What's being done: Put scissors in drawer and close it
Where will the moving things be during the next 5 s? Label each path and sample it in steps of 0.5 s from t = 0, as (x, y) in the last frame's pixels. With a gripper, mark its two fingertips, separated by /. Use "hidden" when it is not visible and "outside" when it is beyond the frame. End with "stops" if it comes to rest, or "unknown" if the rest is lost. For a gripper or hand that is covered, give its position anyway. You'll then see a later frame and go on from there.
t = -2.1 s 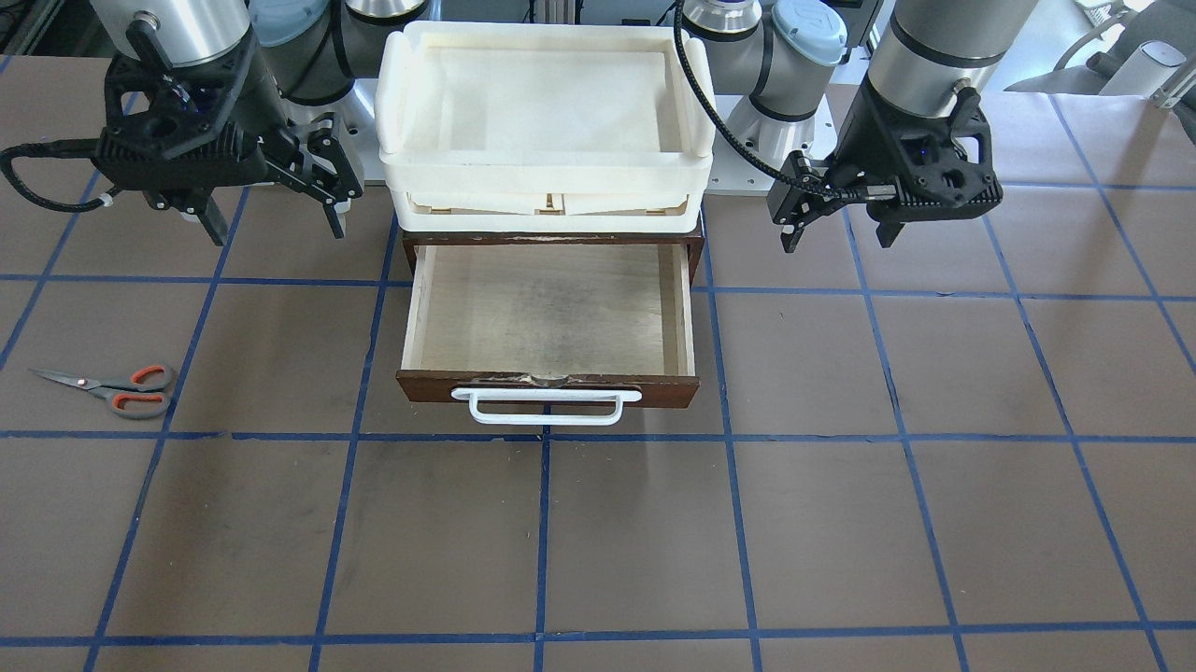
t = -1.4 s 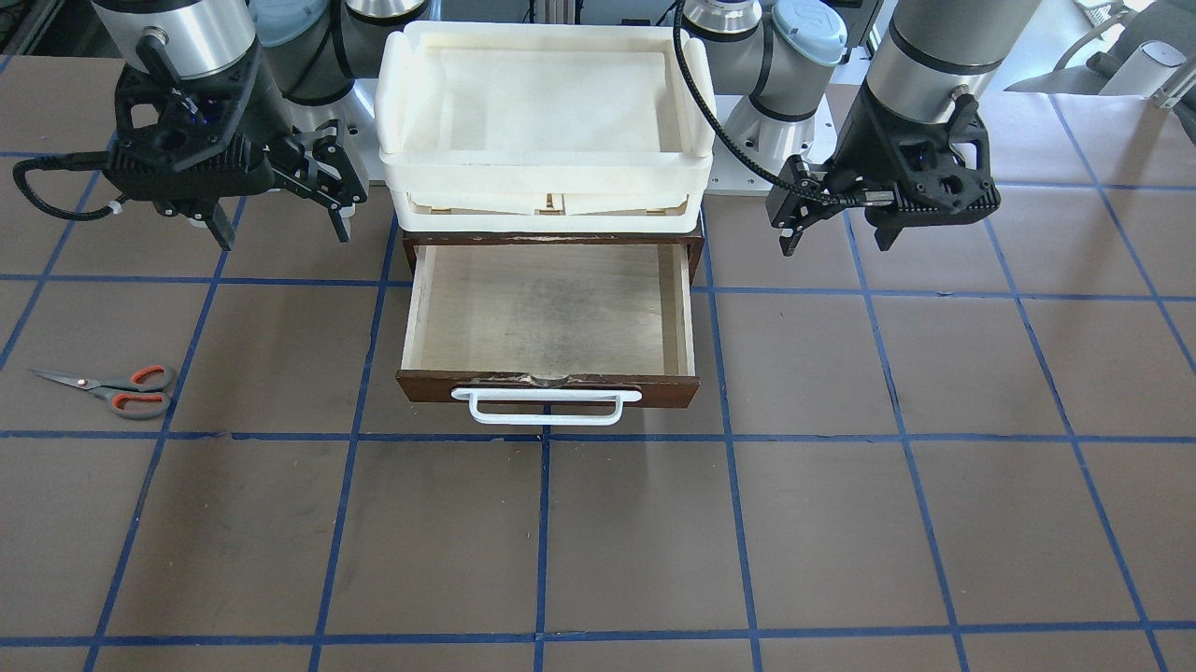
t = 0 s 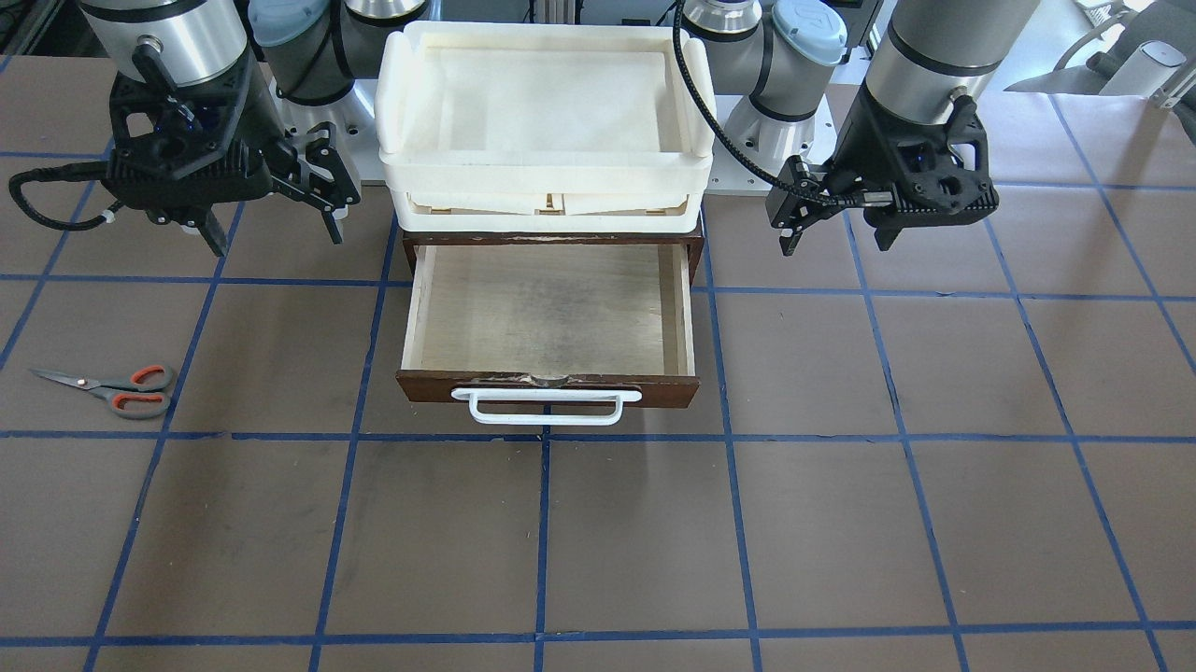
left gripper: (221, 254)/(336, 243) (161, 267)/(278, 248) (105, 303)/(199, 264) (50, 341)/(117, 281) (24, 371)/(69, 313) (35, 393)/(65, 362) (48, 405)/(68, 387) (60, 409)/(77, 388) (67, 411)/(82, 388) stops

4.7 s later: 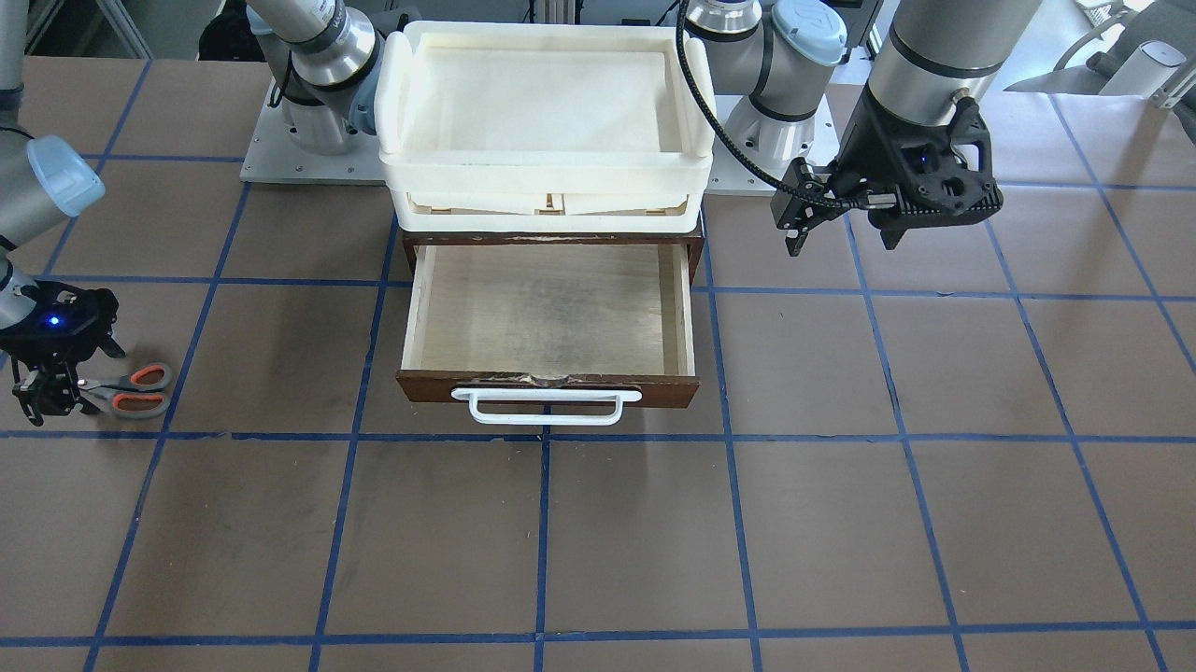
orange-handled scissors: (116, 390) (116, 390) (116, 390) (103, 394) (83, 394) (41, 373) (46, 351) (202, 330) (357, 308) (486, 294) (518, 306)
left gripper: (71, 411)/(86, 388) (74, 406)/(86, 387) (76, 400)/(86, 385) (67, 402)/(76, 388) (56, 405)/(65, 392) outside outside outside outside (445, 314)/(451, 297) (489, 327)/(493, 309)

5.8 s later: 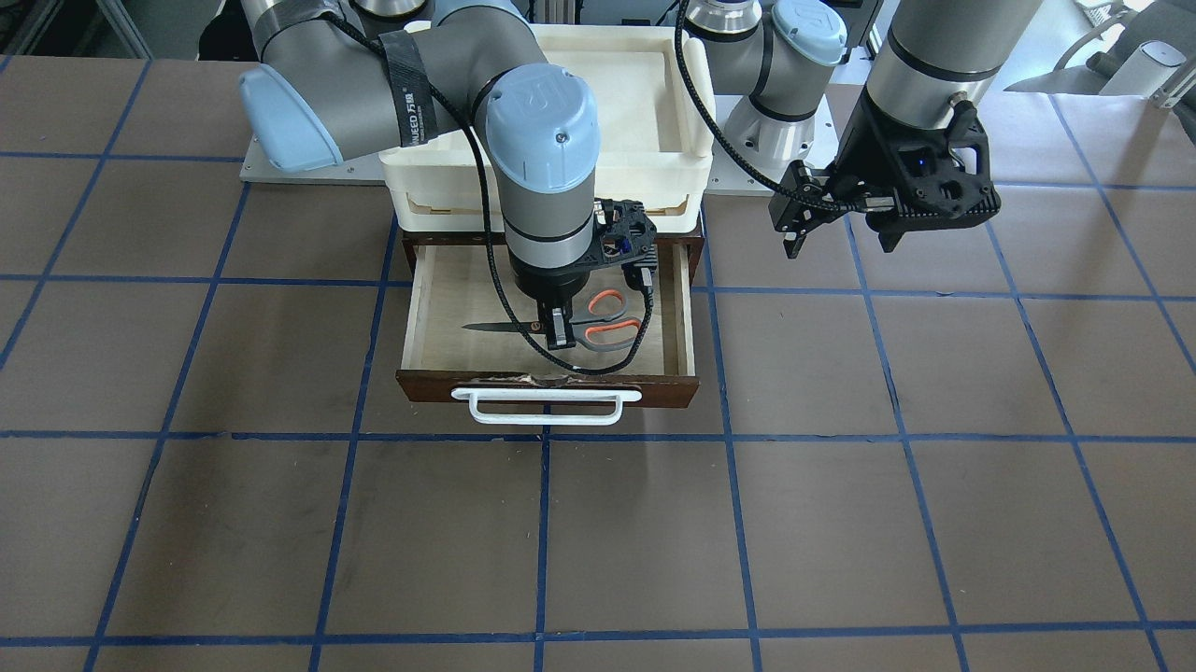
left gripper: (557, 345)/(559, 327) (557, 347)/(559, 328) (558, 361)/(560, 342) (488, 341)/(516, 313) (400, 312)/(461, 273) (312, 282)/(406, 233) (265, 252)/(371, 212) (229, 222)/(341, 197) (194, 194)/(312, 184) (193, 222)/(309, 216) (190, 234)/(306, 230)
right gripper: (792, 258)/(888, 252) (791, 259)/(888, 254) (790, 259)/(888, 254) (786, 272)/(884, 268) (781, 288)/(879, 286) (777, 305)/(874, 304) (726, 345)/(811, 345) (662, 392)/(733, 392) (601, 437)/(657, 437) (588, 433)/(644, 433) (585, 426)/(641, 426)

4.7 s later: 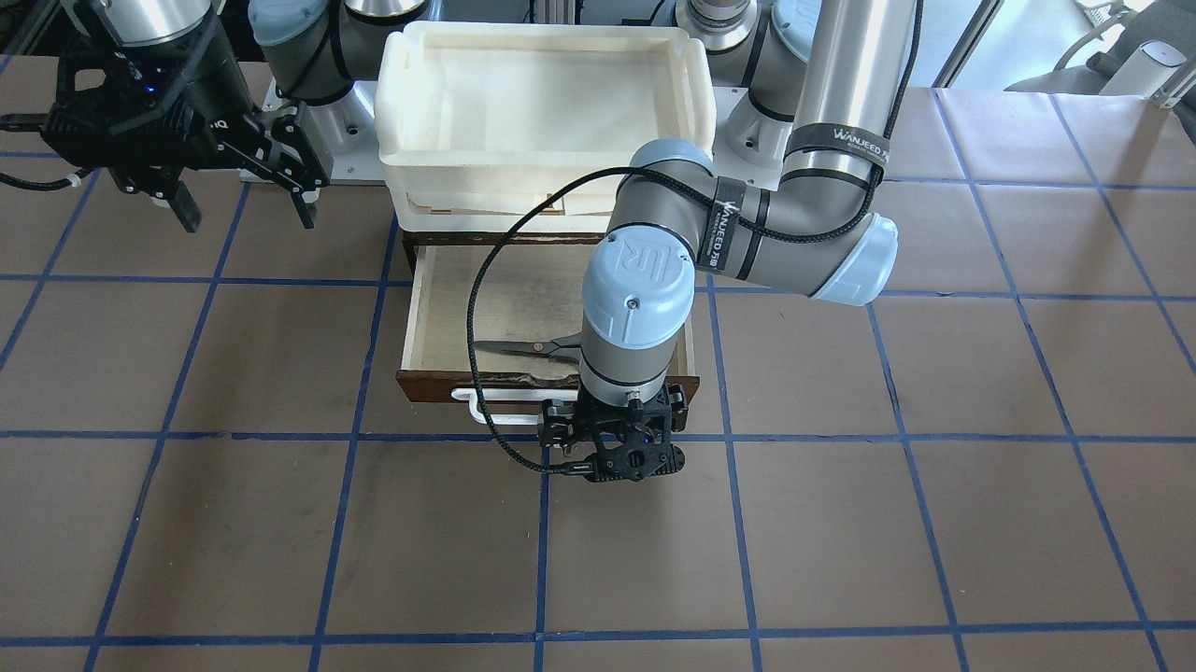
orange-handled scissors: (568, 345) (569, 342) (570, 338) (570, 336) (570, 336) (570, 336) (570, 330) (570, 325) (570, 319) (570, 313) (570, 307)
wooden drawer with white handle: (548, 329) (550, 324) (552, 319) (553, 317) (553, 317) (553, 317) (553, 312) (553, 306) (553, 300) (554, 294) (555, 288)
right gripper: (583, 431)/(639, 431) (585, 423)/(641, 423) (588, 415)/(644, 415) (587, 410)/(642, 409) (583, 409)/(638, 407) (579, 408)/(634, 405) (582, 403)/(636, 399) (584, 398)/(638, 394) (585, 391)/(639, 388) (583, 384)/(637, 380) (582, 377)/(636, 373)

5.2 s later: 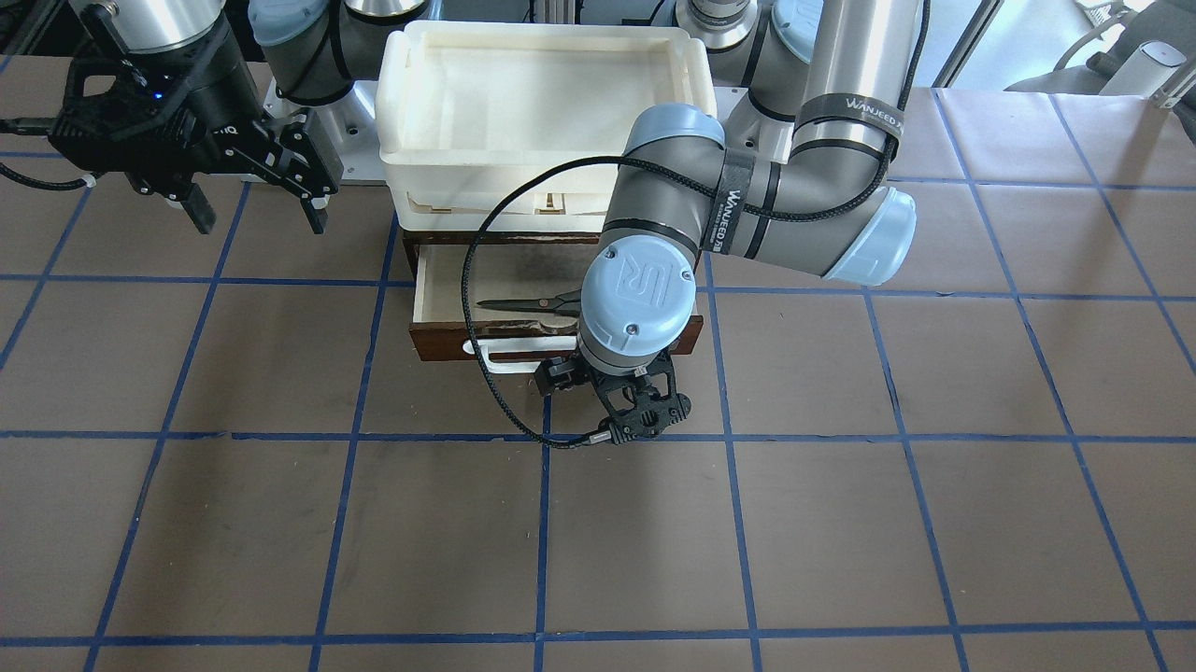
orange-handled scissors: (570, 304) (570, 301) (570, 298) (570, 297) (570, 294) (570, 286) (570, 278) hidden hidden hidden hidden
wooden drawer with white handle: (555, 286) (555, 282) (555, 278) (555, 276) (555, 273) (556, 265) (557, 258) (556, 248) (555, 237) (553, 227) (553, 225)
right gripper: (581, 373)/(635, 370) (583, 370)/(638, 366) (586, 366)/(640, 362) (586, 364)/(640, 360) (585, 360)/(639, 357) (584, 352)/(638, 348) (583, 344)/(637, 340) (575, 331)/(630, 328) (569, 319)/(623, 315) (566, 310)/(620, 306) (566, 308)/(620, 304)

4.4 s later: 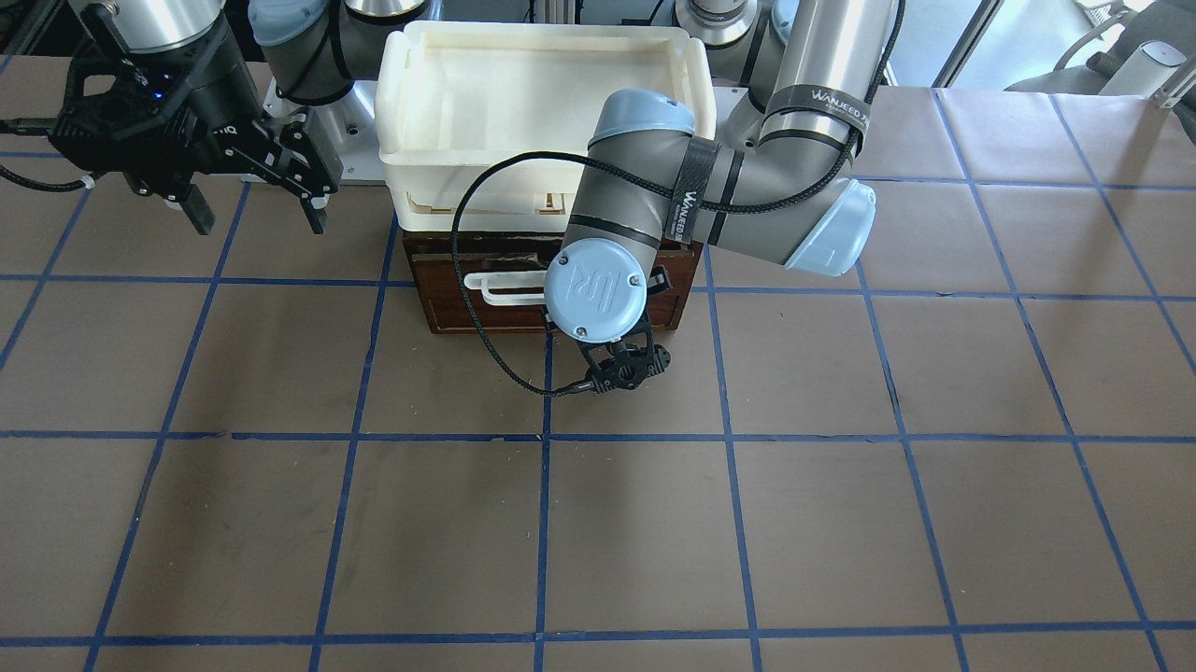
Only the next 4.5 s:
right gripper: (566, 310)/(620, 306) (566, 308)/(620, 305) (566, 307)/(620, 303) (568, 307)/(623, 303) (572, 308)/(626, 304) (598, 334)/(665, 331) (638, 377)/(725, 376) (744, 364)/(844, 361) (803, 344)/(908, 341) (827, 320)/(933, 319)

